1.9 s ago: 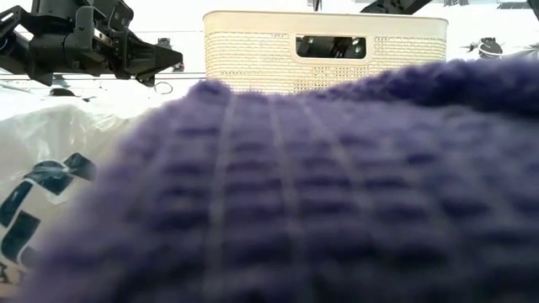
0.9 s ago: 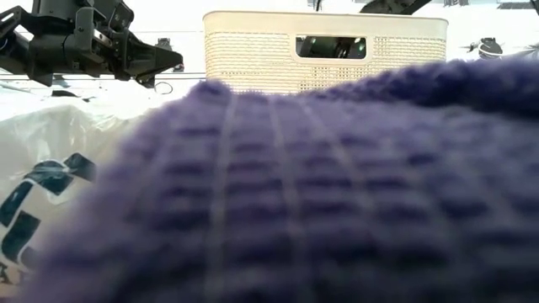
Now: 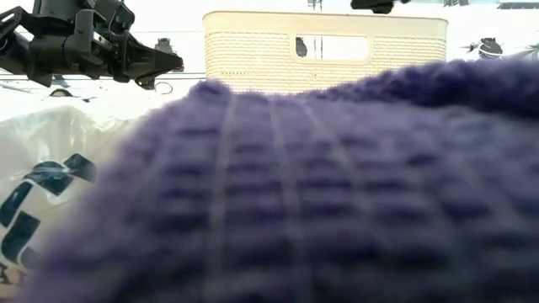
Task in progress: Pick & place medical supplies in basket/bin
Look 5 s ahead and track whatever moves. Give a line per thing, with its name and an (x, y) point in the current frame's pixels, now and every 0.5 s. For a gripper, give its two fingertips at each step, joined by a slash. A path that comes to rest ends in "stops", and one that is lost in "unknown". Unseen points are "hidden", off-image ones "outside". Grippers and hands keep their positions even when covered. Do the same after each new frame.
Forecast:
white printed plastic bag: (72, 192) (72, 192) (72, 192) (72, 192) (72, 192) (72, 192) (72, 192) (72, 192) (72, 192) (71, 190) (67, 181)
robot's left gripper: (183, 62)/(182, 61) (183, 66)/(182, 65) (184, 78)/(183, 77) (184, 84)/(184, 83) (181, 68)/(180, 67) (167, 1)/outside outside outside outside outside outside
robot's right gripper: (358, 15)/(356, 16) (402, 27)/(402, 27) (439, 29)/(439, 29) (452, 25)/(452, 25) (451, 27)/(451, 27) (451, 23)/(451, 23) stops

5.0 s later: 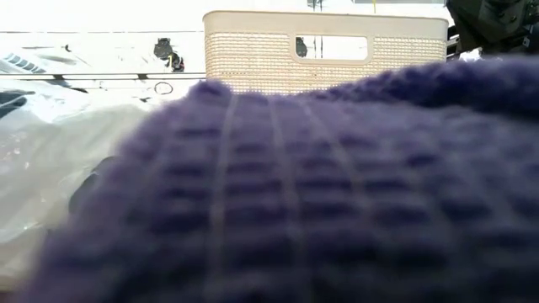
white printed plastic bag: (67, 181) (67, 177) (105, 97) (120, 43) (140, 10) (185, 3) (241, 4) (262, 33) (273, 74) (278, 97) hidden
robot's left gripper: outside outside outside outside outside outside outside (285, 16)/(285, 16) (306, 91)/(306, 91) (311, 123)/(311, 123) (313, 115)/(315, 111)
robot's right gripper: (452, 20)/(452, 20) (451, 20)/(451, 20) (451, 20)/(451, 20) (451, 20)/(451, 20) (451, 21)/(451, 21) (445, 23)/(445, 23) (423, 39)/(423, 39) stops

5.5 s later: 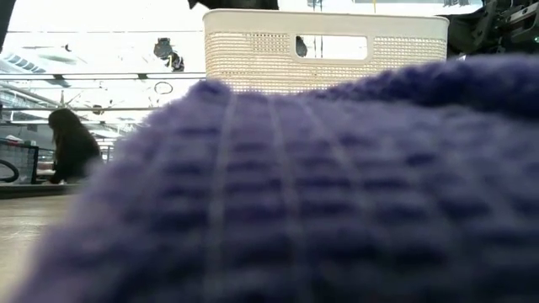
robot's left gripper: (298, 54)/(300, 41) outside (206, 8)/(205, 8) (180, 44)/(180, 44) (178, 60)/(178, 60) (168, 67)/(168, 67) (171, 39)/(171, 39) (198, 59)/(191, 56) (259, 96)/(223, 83) (249, 170)/(220, 170) (252, 217)/(226, 233)

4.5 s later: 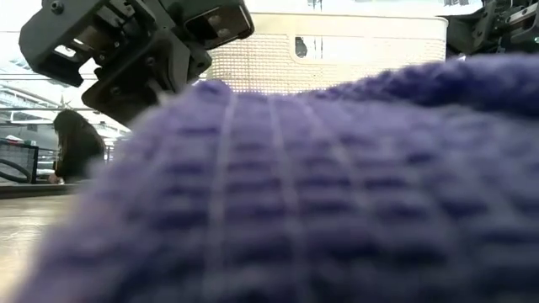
orange pill bottle with white cap: hidden hidden hidden (185, 15) hidden (114, 1) (136, 12) (173, 5) (270, 36) hidden hidden
robot's left gripper: (249, 170)/(220, 170) (252, 217)/(226, 233) (248, 225)/(228, 233) (243, 125)/(212, 111) outside outside (163, 12)/(154, 4) outside (285, 38)/(288, 30) (307, 127)/(311, 122) (305, 145)/(309, 141)

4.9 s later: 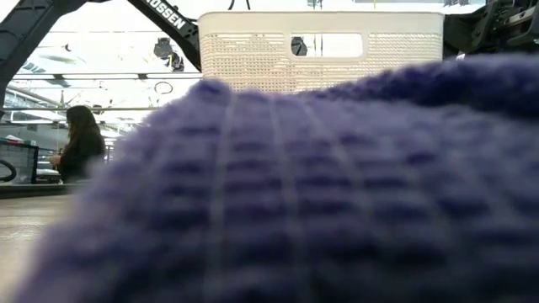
robot's left gripper: (306, 146)/(310, 142) (304, 146)/(307, 143) (326, 93)/(327, 90) (318, 165)/(321, 165) (322, 162)/(326, 162) (322, 99)/(325, 96) outside (202, 36)/(202, 36) (184, 68)/(184, 68) (171, 80)/(171, 80) (171, 80)/(171, 80)

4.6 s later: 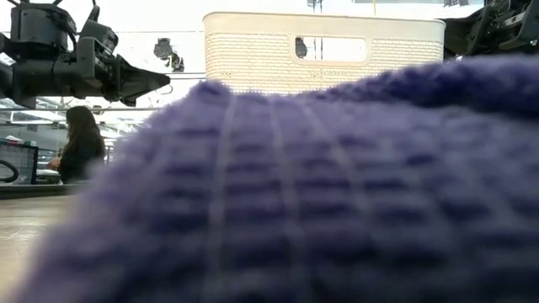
purple waffle towel: (316, 195) (316, 195) (316, 195) (316, 195) (316, 195) (316, 195) (316, 195) (316, 195) (316, 195) (327, 199) (305, 196)
robot's left gripper: (171, 79)/(171, 79) (171, 80)/(171, 80) (172, 82)/(172, 82) (173, 88)/(173, 88) (173, 93)/(173, 93) stops
robot's right gripper: (419, 42)/(419, 42) (422, 33)/(422, 33) outside outside outside outside outside/(429, 40) outside/(427, 156) outside/(464, 125) outside outside

